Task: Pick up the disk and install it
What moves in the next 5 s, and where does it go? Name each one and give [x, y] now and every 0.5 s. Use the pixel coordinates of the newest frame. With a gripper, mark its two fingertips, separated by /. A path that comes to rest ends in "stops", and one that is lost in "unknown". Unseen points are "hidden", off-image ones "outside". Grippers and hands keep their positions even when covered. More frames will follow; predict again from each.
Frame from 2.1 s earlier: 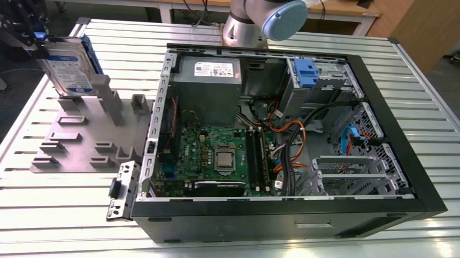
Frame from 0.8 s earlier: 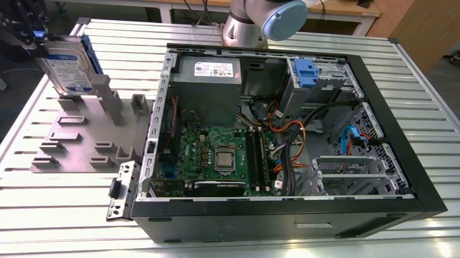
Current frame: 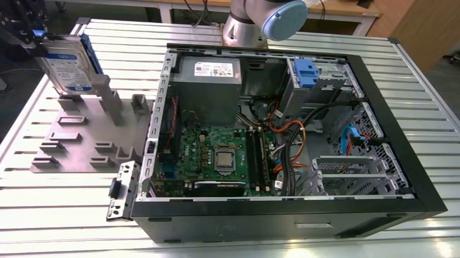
hard drive in blue caddy: [71, 65] [70, 64] [70, 62] [69, 61] [68, 60] [68, 59] [68, 59] [67, 58] [66, 57] stops
gripper: [48, 46]/[42, 55] [48, 46]/[42, 54] [47, 46]/[41, 54] [45, 41]/[38, 50] [44, 41]/[38, 49] [44, 40]/[38, 49] [44, 40]/[37, 48] [43, 39]/[37, 47] [42, 37]/[36, 46] stops

